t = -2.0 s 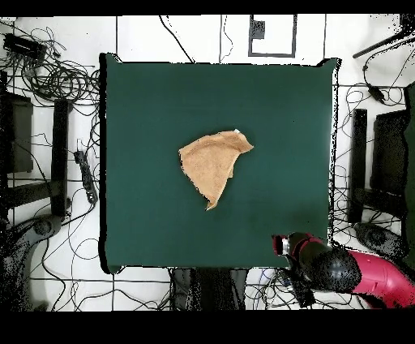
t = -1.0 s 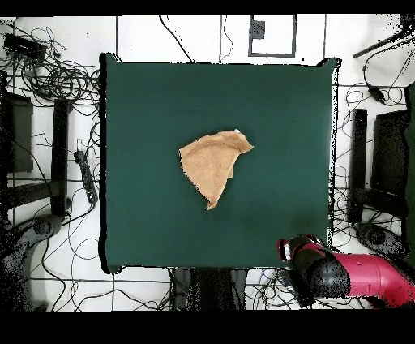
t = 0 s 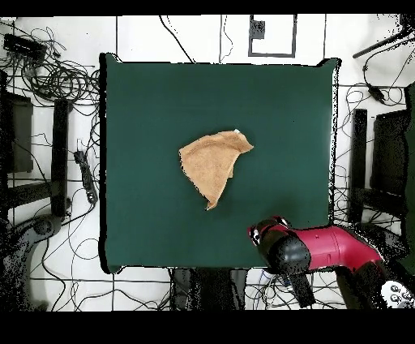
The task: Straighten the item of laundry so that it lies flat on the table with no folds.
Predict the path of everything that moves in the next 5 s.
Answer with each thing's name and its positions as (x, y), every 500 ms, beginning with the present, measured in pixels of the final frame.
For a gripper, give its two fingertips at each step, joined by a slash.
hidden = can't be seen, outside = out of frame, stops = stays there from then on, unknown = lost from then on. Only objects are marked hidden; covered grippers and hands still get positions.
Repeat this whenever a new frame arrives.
gripper: (254, 224)/(266, 219) (250, 222)/(262, 216) (244, 217)/(256, 211) (240, 212)/(251, 207) (230, 210)/(242, 205) (222, 208)/(233, 203) (215, 206)/(227, 202) (211, 206)/(223, 202) (211, 206)/(223, 203) (217, 194)/(230, 192) (223, 184)/(237, 184)

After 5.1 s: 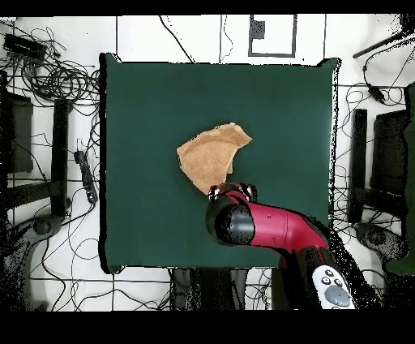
gripper: (223, 184)/(237, 183) (222, 184)/(235, 184) (218, 184)/(232, 183) (205, 184)/(218, 183) (200, 186)/(213, 185) (213, 185)/(226, 185) (217, 180)/(230, 180) stops

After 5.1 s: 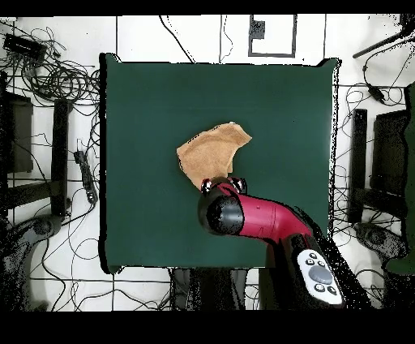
tan towel: (211, 156) (211, 156) (211, 156) (211, 155) (211, 154) (213, 151) (219, 154) (228, 161) (239, 167) (242, 171) (249, 173)
gripper: (215, 178)/(228, 178) (216, 180)/(229, 180) (214, 188)/(225, 187) (220, 187)/(220, 187) (220, 185)/(220, 185) (222, 176)/(222, 176) (228, 176)/(228, 176) (251, 188)/(251, 188) (261, 201)/(261, 201) (257, 207)/(257, 207) (269, 209)/(269, 209)

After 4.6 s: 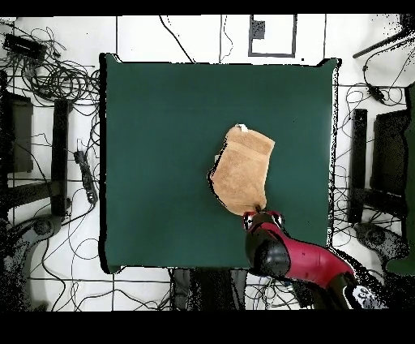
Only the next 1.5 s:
tan towel: (242, 171) (250, 173) (265, 191) (261, 193)
gripper: (257, 208)/(257, 208) (274, 211)/(274, 211) (297, 221)/(297, 221) (286, 222)/(286, 222)

